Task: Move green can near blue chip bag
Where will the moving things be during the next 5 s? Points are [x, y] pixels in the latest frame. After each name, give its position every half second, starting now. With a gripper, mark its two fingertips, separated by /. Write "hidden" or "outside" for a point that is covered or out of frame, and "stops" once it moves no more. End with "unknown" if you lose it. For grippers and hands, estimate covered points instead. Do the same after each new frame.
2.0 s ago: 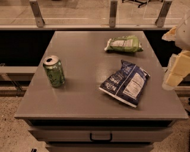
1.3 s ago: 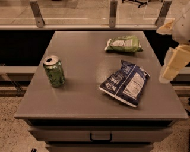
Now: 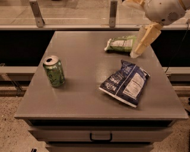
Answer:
robot gripper: [123, 3]/[133, 56] [111, 4]/[120, 55] [92, 14]/[100, 58] [78, 21]/[88, 63] [64, 29]/[75, 68] [58, 35]/[71, 74] [56, 39]/[69, 77] [54, 43]/[67, 79] [50, 50]/[64, 79] [48, 56]/[58, 78] [46, 61]/[53, 77]

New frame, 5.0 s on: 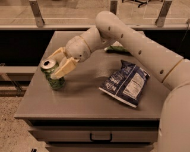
green soda can: [53, 74] [60, 67] [72, 56] [81, 52] [91, 48] [97, 48] [103, 47] [104, 54] [103, 62] [100, 67] [100, 69]
robot gripper: [46, 61]/[53, 77] [54, 55]/[61, 69] [67, 44]/[71, 57] [78, 40]/[81, 54] [88, 37]/[91, 50] [95, 36]/[98, 50] [101, 34]/[105, 49] [101, 40]/[106, 56] [99, 49]/[104, 65] [95, 54]/[102, 70] [95, 56]/[102, 72]

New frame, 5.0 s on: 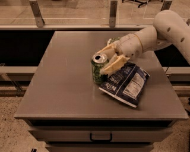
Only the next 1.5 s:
robot gripper: [95, 56]/[102, 72] [96, 53]/[107, 75] [97, 51]/[112, 78] [97, 49]/[115, 80]

